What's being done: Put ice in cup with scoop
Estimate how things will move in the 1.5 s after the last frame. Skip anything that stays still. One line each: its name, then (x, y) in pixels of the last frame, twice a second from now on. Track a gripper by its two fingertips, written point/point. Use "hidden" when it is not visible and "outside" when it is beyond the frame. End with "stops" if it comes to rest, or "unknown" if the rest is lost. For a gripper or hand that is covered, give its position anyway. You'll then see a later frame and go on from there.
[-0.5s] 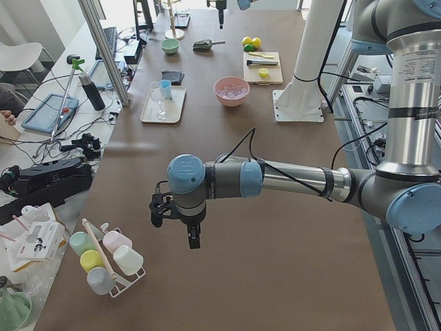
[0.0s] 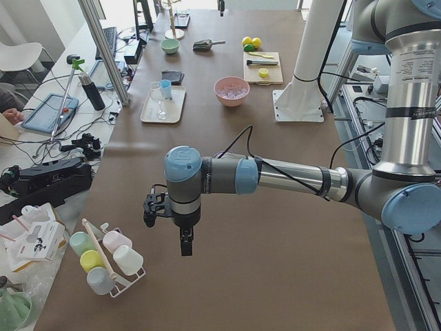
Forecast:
robot's left gripper: (188, 253)/(188, 226) (191, 249)/(191, 223) (199, 254)/(198, 228) (197, 260)/(197, 234)
robot's right gripper: (222, 19)/(220, 13) (225, 11)/(222, 5) stops

